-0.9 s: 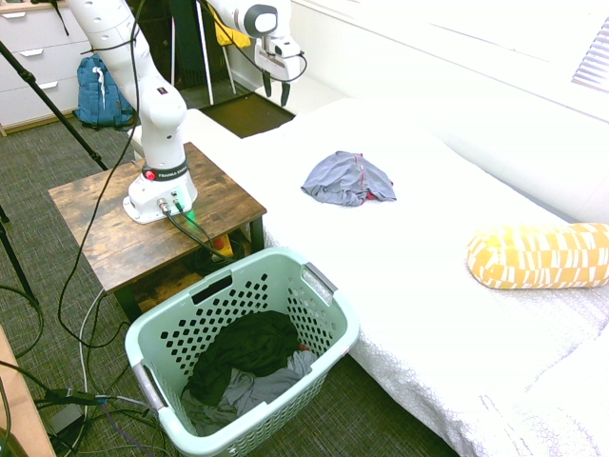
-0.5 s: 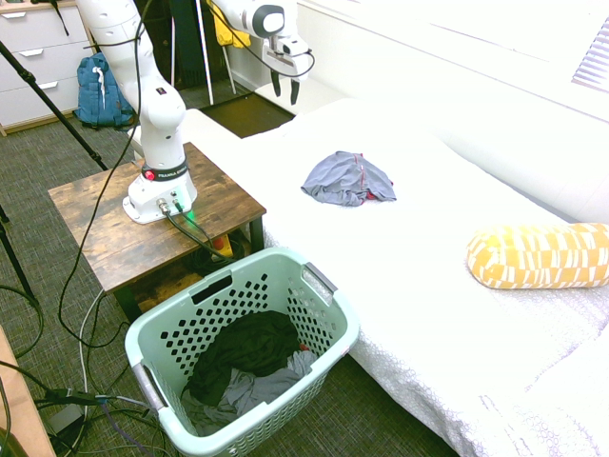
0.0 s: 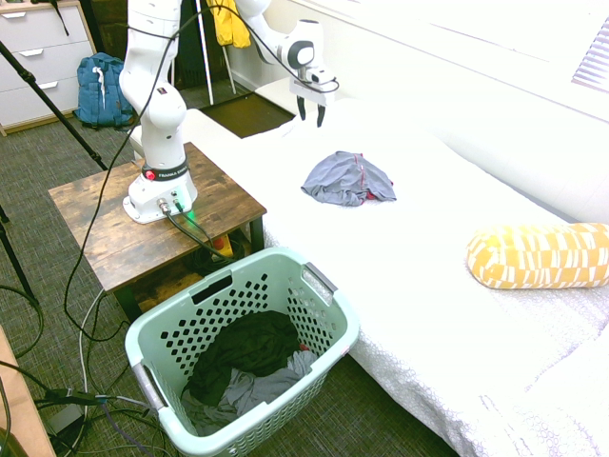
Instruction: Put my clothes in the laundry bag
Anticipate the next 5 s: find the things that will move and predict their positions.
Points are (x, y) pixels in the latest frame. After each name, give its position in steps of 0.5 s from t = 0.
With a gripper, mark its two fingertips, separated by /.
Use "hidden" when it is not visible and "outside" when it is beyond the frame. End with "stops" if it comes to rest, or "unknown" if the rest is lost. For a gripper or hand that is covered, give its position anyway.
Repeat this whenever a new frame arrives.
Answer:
gray shirt with red trim: (348, 179) (348, 179) (348, 179) (348, 179) (348, 179) (348, 180) (349, 179) (356, 165) (358, 135) (337, 129) (279, 169)
robot gripper with black fingers: (304, 120)/(319, 127) (314, 152)/(329, 161) (324, 160)/(339, 168) (329, 163)/(343, 170) (331, 165)/(340, 171) (331, 168)/(336, 171) (336, 163)/(339, 165) (349, 126)/(352, 128) (360, 75)/(363, 77) (347, 29)/(349, 31) (290, 57)/(293, 59)

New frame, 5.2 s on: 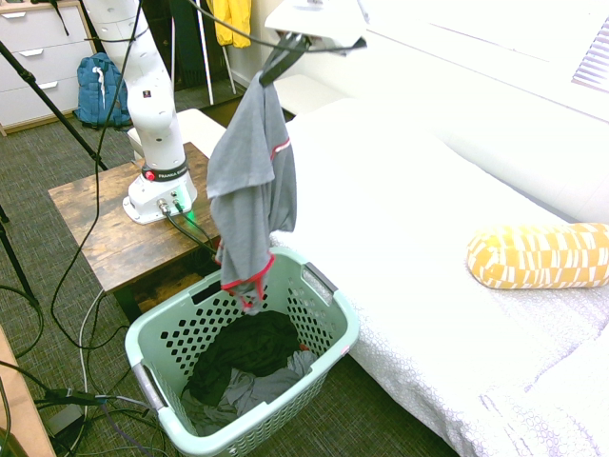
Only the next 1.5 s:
gray shirt with red trim: (251, 190) (248, 269) (229, 363) (229, 363)
robot gripper with black fingers: (261, 82)/(265, 85) (220, 185)/(223, 188) (219, 219)/(228, 224) (305, 136)/(324, 138)

